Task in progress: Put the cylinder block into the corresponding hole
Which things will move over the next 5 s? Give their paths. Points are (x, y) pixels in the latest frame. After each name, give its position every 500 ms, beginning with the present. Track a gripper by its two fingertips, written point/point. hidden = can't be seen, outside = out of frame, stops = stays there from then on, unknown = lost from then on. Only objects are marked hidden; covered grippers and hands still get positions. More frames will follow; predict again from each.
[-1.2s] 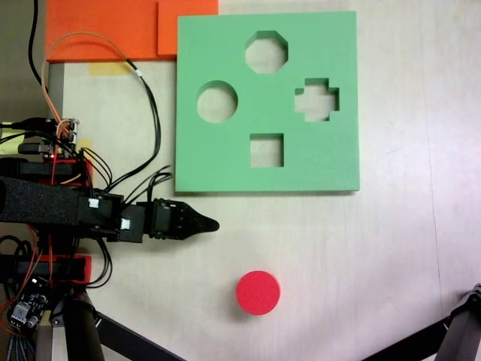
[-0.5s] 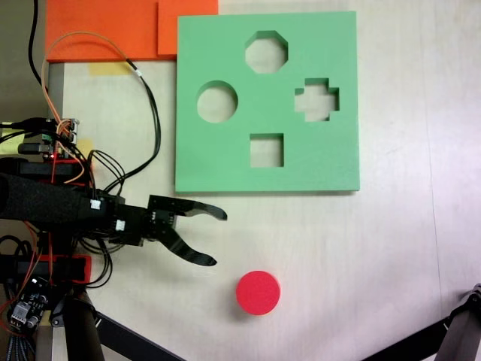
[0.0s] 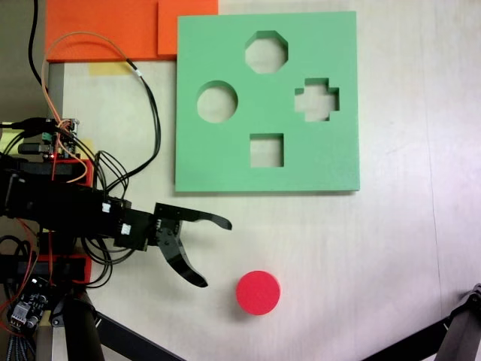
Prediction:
red cylinder block: (258, 293) (258, 293) (259, 298) (258, 289) (247, 215) (198, 131) (198, 104) (210, 92) (212, 89) (213, 95) (214, 97)
black robot gripper: (230, 227)/(206, 285) (257, 262)/(225, 313) (273, 279)/(242, 325) (281, 272)/(256, 318) (263, 190)/(258, 245) (197, 108)/(224, 154) (191, 83)/(226, 124) (201, 72)/(237, 110) (202, 71)/(239, 107) (196, 79)/(232, 121) (218, 129)/(233, 182)

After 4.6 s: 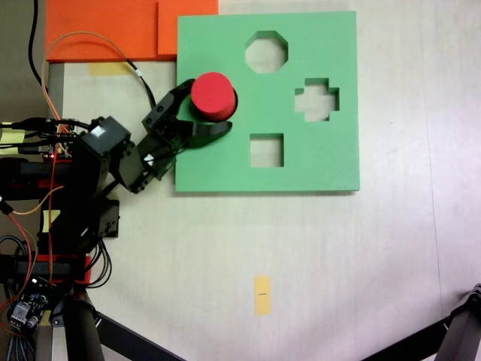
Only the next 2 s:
black robot gripper: (194, 80)/(231, 124) (224, 141)/(234, 196) (225, 206)/(227, 207) (219, 218)/(220, 218) (217, 218)/(219, 218)

